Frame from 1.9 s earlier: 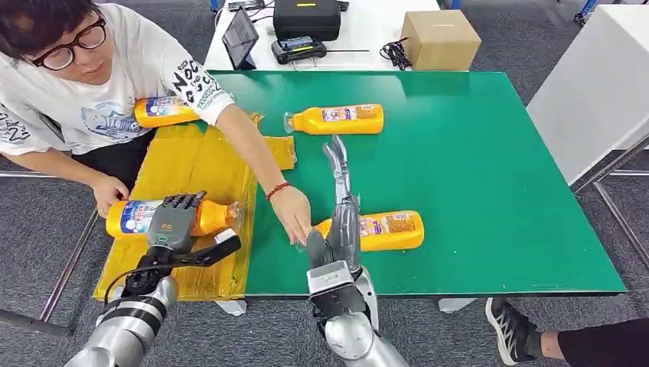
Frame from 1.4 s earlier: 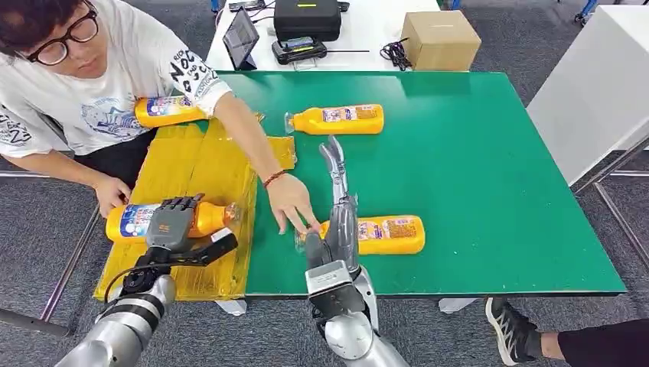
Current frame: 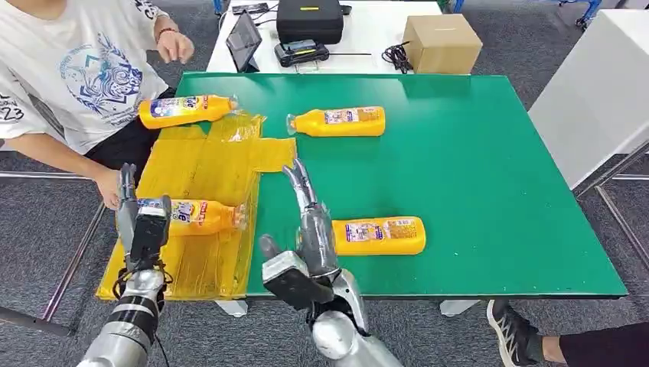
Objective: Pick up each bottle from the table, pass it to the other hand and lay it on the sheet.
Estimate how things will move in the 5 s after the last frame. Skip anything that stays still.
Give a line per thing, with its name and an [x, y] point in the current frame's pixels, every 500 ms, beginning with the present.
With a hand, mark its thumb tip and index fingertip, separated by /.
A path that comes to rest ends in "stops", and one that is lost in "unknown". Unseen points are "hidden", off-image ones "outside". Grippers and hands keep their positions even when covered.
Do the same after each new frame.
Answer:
orange detergent bottle: [180, 217] [180, 216] [185, 187] [189, 158] [193, 129] stops
orange detergent bottle: [365, 236] [365, 236] [370, 234] [375, 231] [380, 229] [389, 226] [399, 223] [406, 220] [408, 223] [406, 228] [405, 230]
orange detergent bottle: [338, 121] [338, 121] [336, 134] [334, 148] [333, 162] [333, 165] stops
left robot hand: [166, 198]/[132, 165] [113, 202]/[67, 165] [138, 207]/[88, 169] [163, 212]/[110, 173] [188, 217]/[131, 177] [195, 215]/[140, 175] [202, 213]/[149, 173] [208, 209]/[155, 168] [212, 208]/[160, 166] [217, 208]/[166, 166] [221, 208]/[170, 166]
right robot hand: [265, 237]/[285, 168] [302, 232]/[324, 186] [322, 237]/[341, 190] [342, 242]/[358, 194] [362, 246]/[375, 198] [390, 239]/[395, 193] [418, 232]/[416, 189] [432, 237]/[421, 189] [433, 245]/[417, 194] [426, 256]/[413, 205] [423, 260]/[413, 211]
human hand on the left: [125, 189]/[118, 206] [121, 165]/[120, 181] [123, 153]/[125, 174] [126, 142]/[130, 166] [129, 130]/[136, 158] [132, 158]/[133, 180] [135, 187]/[130, 202] stops
human hand on the right: [165, 59]/[174, 59] [266, 119]/[292, 116] [269, 130]/[290, 130] [272, 141]/[289, 145] [276, 152]/[287, 159] [219, 95]/[228, 100] [161, 39]/[169, 42] [160, 40]/[168, 44] [160, 41]/[168, 45] [161, 43]/[169, 47] [173, 53]/[180, 56]

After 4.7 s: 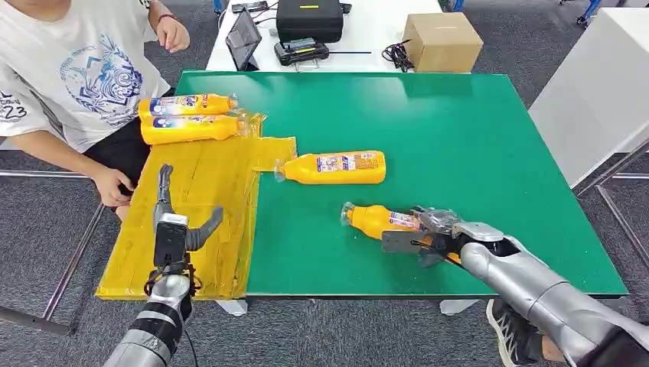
orange detergent bottle: [405, 230] [405, 230] [407, 223] [413, 204] [420, 186] [375, 203] [330, 220] [291, 235] [275, 241] [265, 245] [254, 225]
orange detergent bottle: [334, 168] [334, 168] [334, 168] [334, 168] [334, 168] [334, 168] [334, 168] [334, 168] [334, 168] [334, 168] [346, 187]
left robot hand: [220, 208]/[169, 165] [221, 208]/[171, 167] [230, 213]/[183, 170] [250, 223]/[211, 178] [271, 233]/[239, 186] [284, 244]/[252, 196] [298, 255]/[264, 207] [306, 263]/[274, 213] [295, 258]/[274, 206] [287, 254]/[274, 205] [278, 230]/[259, 188]
right robot hand: [423, 262]/[413, 210] [423, 258]/[414, 211] [418, 249]/[420, 208] [405, 232]/[433, 199] [392, 214]/[446, 190] [360, 236]/[400, 202] [327, 258]/[354, 215] [299, 276]/[314, 226] [289, 279]/[298, 230] [282, 281]/[288, 233] [272, 272]/[294, 214]
human hand on the right: [162, 44]/[169, 49] [179, 59]/[188, 61] [192, 68]/[201, 69] [197, 67]/[207, 69] [203, 67]/[213, 69] [202, 67]/[213, 69] [202, 66]/[212, 68] [201, 66]/[212, 68] [200, 65]/[210, 66] [213, 93]/[227, 98] [263, 166]/[278, 173]

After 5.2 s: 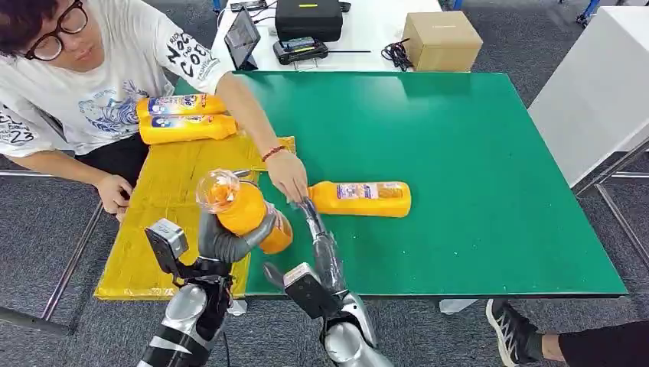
orange detergent bottle: [246, 212] [214, 177] [166, 201] [160, 222] [162, 223] [165, 225] [166, 227] stops
orange detergent bottle: [355, 199] [364, 232] [363, 239] [363, 239] [363, 239] [363, 239] [363, 239] [363, 239] [363, 239] [363, 239] [368, 237]
left robot hand: [273, 213]/[248, 173] [236, 193]/[210, 141] [189, 212]/[198, 169] [185, 233]/[197, 194] [188, 235]/[201, 200] [194, 238]/[208, 207] [202, 242]/[211, 205] [212, 242]/[212, 195] [202, 214]/[189, 176] [165, 193]/[134, 154] [163, 198]/[136, 161]
right robot hand: [267, 267]/[298, 202] [337, 246]/[347, 165] [350, 243]/[354, 162] [347, 246]/[345, 167] [320, 251]/[336, 171] [279, 255]/[325, 175] [266, 254]/[317, 179] [262, 252]/[310, 179] [266, 245]/[307, 172] [292, 246]/[311, 189] [332, 251]/[350, 203]
human hand on the left: [132, 193]/[128, 207] [134, 191]/[128, 206] [135, 188]/[127, 202] [136, 184]/[131, 198] [138, 180]/[132, 195] [141, 180]/[134, 196] [141, 181]/[135, 196] [142, 181]/[137, 196] [140, 179]/[134, 195] [136, 177]/[129, 193] [136, 177]/[129, 193]
human hand on the right: [286, 196]/[299, 202] [290, 241]/[306, 248] [263, 177]/[274, 189] [189, 77]/[199, 81] [193, 65]/[204, 68] [200, 72]/[211, 75] [202, 74]/[213, 76] [203, 75]/[214, 77] [201, 72]/[212, 74] stops

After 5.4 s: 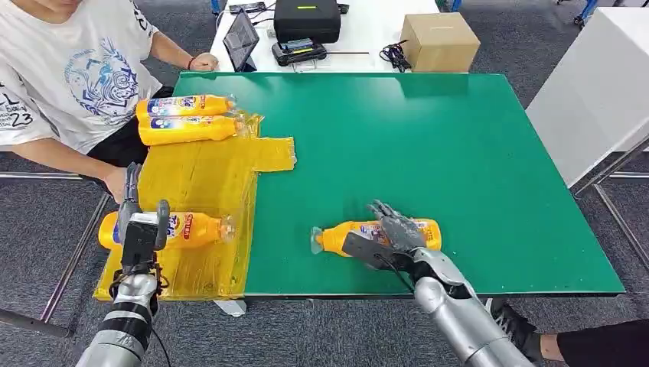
orange detergent bottle: [379, 237] [404, 240] [421, 242] [428, 255] [429, 264] [427, 269] [426, 274] [419, 272] [409, 266] [399, 261] [401, 253]
left robot hand: [164, 201]/[138, 164] [173, 201]/[148, 165] [185, 201]/[165, 166] [197, 199]/[179, 164] [198, 203]/[179, 164] [191, 211]/[170, 166] [184, 218]/[162, 168] [185, 221]/[162, 171] [190, 222]/[169, 173] [195, 223]/[175, 175] [197, 220]/[178, 175]
right robot hand: [365, 261]/[370, 206] [402, 266]/[400, 209] [453, 261]/[449, 212] [459, 255]/[450, 213] [451, 257]/[447, 212] [443, 264]/[449, 211] [434, 270]/[451, 209] [418, 276]/[438, 215] [397, 282]/[415, 225] [375, 288]/[391, 235] [392, 281]/[406, 229]
human hand on the right: [199, 69]/[210, 71] [199, 69]/[210, 71] [199, 69]/[210, 71] [198, 69]/[209, 71] [211, 86]/[225, 90] [234, 115]/[251, 121] [257, 144]/[277, 153] [280, 176]/[299, 184] [304, 210]/[320, 215] [329, 243]/[341, 245] [204, 151]/[210, 147]

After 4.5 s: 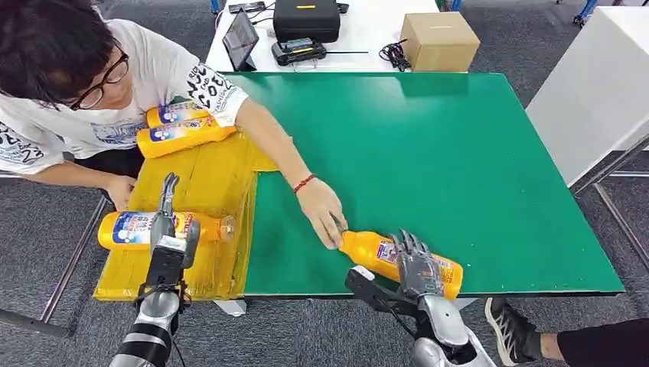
orange detergent bottle: [163, 230] [163, 230] [163, 230] [165, 230] [168, 215] [172, 180] [177, 162] stops
orange detergent bottle: [399, 261] [401, 253] [403, 246] [407, 240] [413, 237] [413, 223] [390, 174] [400, 175] [355, 196] [312, 216] [284, 230]
left robot hand: [195, 223]/[175, 175] [197, 220]/[178, 175] [198, 218]/[181, 175] [204, 214]/[188, 174] [209, 212]/[193, 173] [210, 214]/[196, 174] [215, 222]/[208, 182] [234, 218]/[236, 181] [279, 241]/[265, 182] [314, 258]/[289, 184] [307, 252]/[288, 190]
right robot hand: [375, 288]/[391, 235] [392, 281]/[406, 229] [409, 275]/[421, 222] [415, 267]/[422, 221] [420, 262]/[424, 220] [417, 253]/[426, 211] [385, 222]/[414, 179] [383, 221]/[427, 182] [346, 245]/[379, 199] [312, 266]/[335, 215] [293, 276]/[306, 222]
human hand on the right: [329, 243]/[341, 245] [204, 151]/[210, 147] [80, 59]/[80, 49] [96, 137]/[97, 141] [133, 203]/[136, 216] [145, 180]/[150, 188] [150, 122]/[154, 133] [153, 58]/[161, 62] [178, 63]/[188, 66] [199, 67]/[210, 69] [199, 67]/[210, 69]

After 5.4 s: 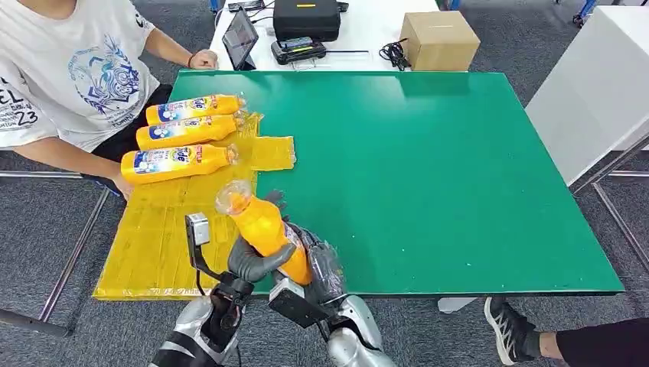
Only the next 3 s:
orange detergent bottle: [268, 232] [261, 235] [243, 221] [225, 207] [207, 193] [186, 224] [176, 221]
left robot hand: [293, 247]/[280, 194] [290, 249]/[281, 209] [265, 236]/[263, 195] [239, 223]/[245, 181] [214, 210]/[227, 167] [200, 235]/[211, 202] [191, 231]/[202, 199]
right robot hand: [280, 277]/[291, 225] [277, 278]/[285, 226] [303, 270]/[310, 212] [330, 263]/[334, 197] [356, 255]/[359, 182] [360, 255]/[363, 175] [354, 248]/[351, 177]

